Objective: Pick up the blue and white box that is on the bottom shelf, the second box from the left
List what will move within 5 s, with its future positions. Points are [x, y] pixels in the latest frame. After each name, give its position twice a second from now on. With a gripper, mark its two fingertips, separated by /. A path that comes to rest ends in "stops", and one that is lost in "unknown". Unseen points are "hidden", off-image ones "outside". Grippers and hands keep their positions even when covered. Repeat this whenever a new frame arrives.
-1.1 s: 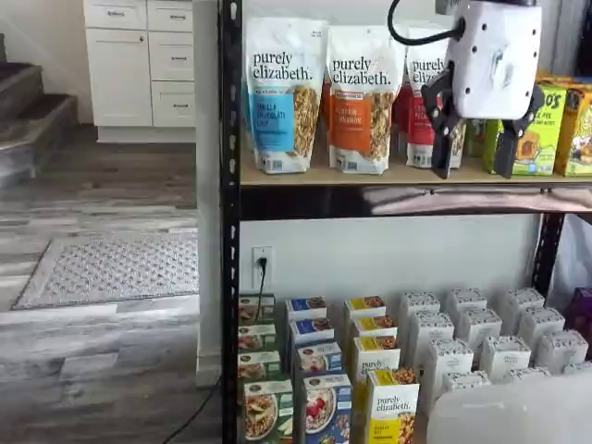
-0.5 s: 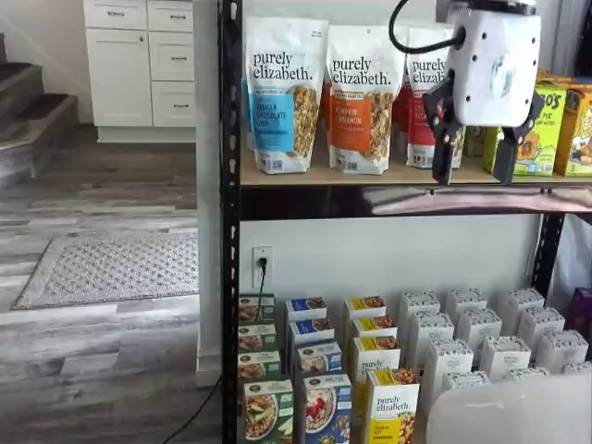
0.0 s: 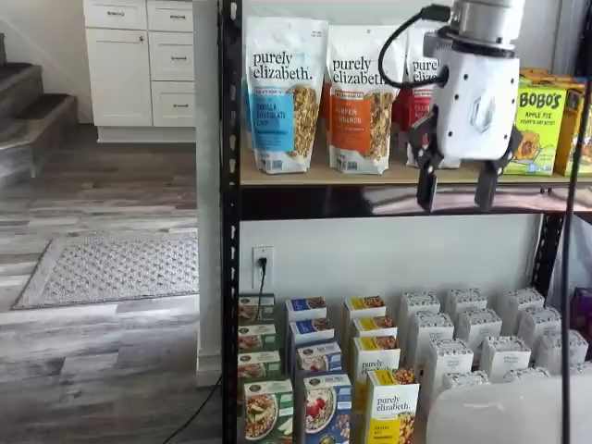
robot gripper: [426, 210]/[485, 210] [409, 248]/[464, 246] [394, 279]/[448, 277] [379, 310]/[429, 308] [365, 343]/[414, 340] [353, 360]/[402, 360] [348, 373]/[395, 370] [342, 385]/[386, 381] [334, 391]/[379, 387] [330, 391]/[373, 388] [329, 394]/[371, 390]

